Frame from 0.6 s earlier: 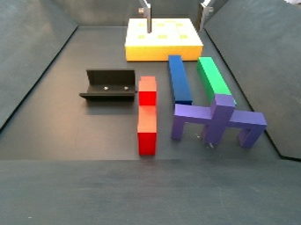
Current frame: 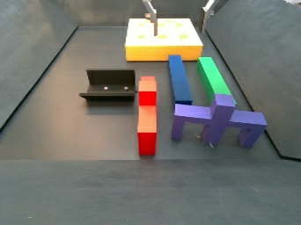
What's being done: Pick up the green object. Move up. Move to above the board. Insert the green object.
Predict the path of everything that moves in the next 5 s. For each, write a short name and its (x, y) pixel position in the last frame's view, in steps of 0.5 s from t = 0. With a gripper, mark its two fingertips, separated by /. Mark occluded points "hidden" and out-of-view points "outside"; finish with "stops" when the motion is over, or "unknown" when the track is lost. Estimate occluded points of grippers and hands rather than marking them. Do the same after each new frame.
green rectangular bar: (215, 83) (215, 83) (215, 83) (215, 83) (215, 83) (216, 83) (219, 83) (222, 83) (225, 81) (229, 73) hidden
gripper: (155, 32)/(198, 31) (172, 40)/(209, 38) (196, 61)/(229, 61) (201, 73)/(232, 72) (201, 80)/(233, 79) (201, 83)/(232, 81) (210, 82)/(224, 82) (213, 82)/(227, 81) (215, 81)/(229, 80) (214, 78)/(228, 77) (224, 47)/(240, 46)

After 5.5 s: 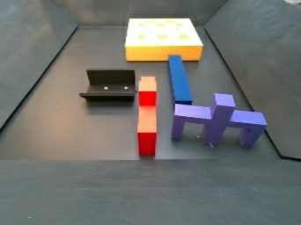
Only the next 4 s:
green rectangular bar: hidden hidden hidden hidden hidden (168, 5) (168, 14) (170, 23) (172, 26)
gripper: outside outside outside outside outside outside (159, 12)/(171, 11) (162, 22)/(174, 22) (166, 24)/(177, 23)

